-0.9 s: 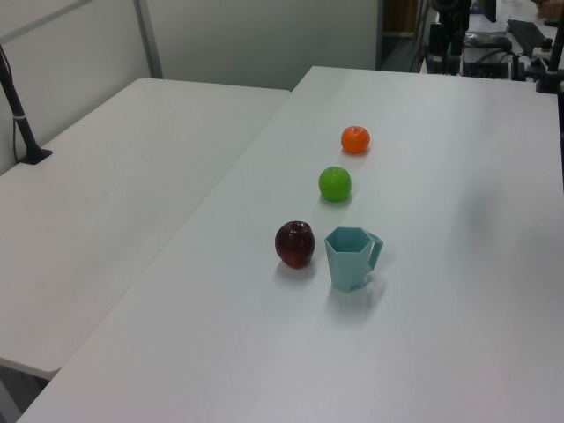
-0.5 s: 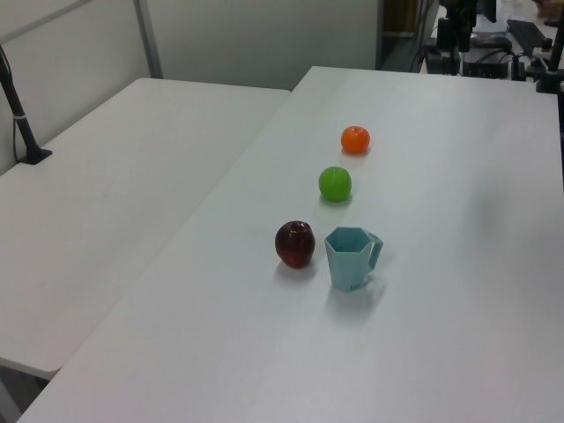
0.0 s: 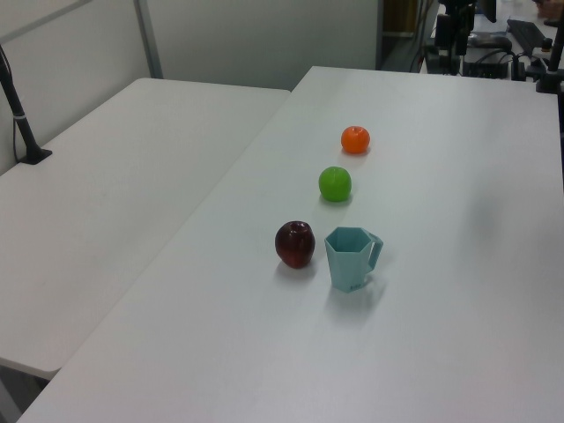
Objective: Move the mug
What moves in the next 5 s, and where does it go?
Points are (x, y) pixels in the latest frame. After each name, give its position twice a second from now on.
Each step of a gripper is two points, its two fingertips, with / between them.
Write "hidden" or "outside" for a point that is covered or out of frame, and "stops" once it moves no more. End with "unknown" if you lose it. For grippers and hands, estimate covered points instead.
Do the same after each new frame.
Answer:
teal hexagonal mug: (352, 257) (352, 257) (352, 257) (352, 257) (352, 257) (352, 257) (352, 257) (352, 257) (351, 258) (348, 256) (344, 218)
gripper: (462, 56)/(447, 68) (439, 64)/(431, 78) (415, 99)/(425, 114) (394, 140)/(407, 157) (392, 161)/(410, 178) (378, 197)/(398, 218) (375, 216)/(393, 237) (376, 242)/(389, 259) (378, 250)/(385, 258) (378, 249)/(383, 256) (374, 215)/(378, 222)

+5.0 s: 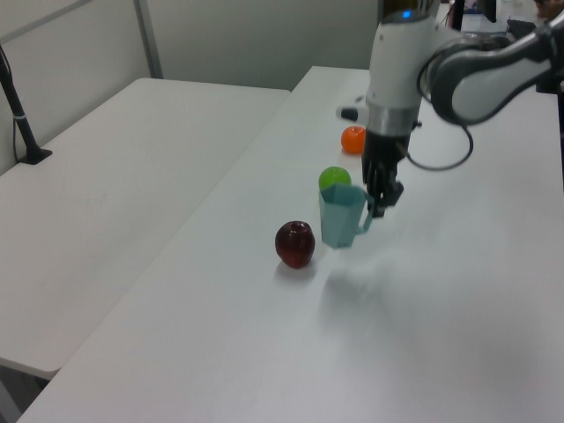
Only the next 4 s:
teal hexagonal mug: (344, 215) (343, 163) (344, 176) (345, 190) (346, 196) (347, 199) stops
gripper: (374, 211)/(378, 218) (372, 157)/(373, 162) (375, 177)/(376, 182) (374, 188)/(376, 194) (375, 195)/(376, 200) (376, 195)/(378, 202) (375, 187)/(378, 200) (407, 115)/(408, 133) (435, 60)/(424, 75)

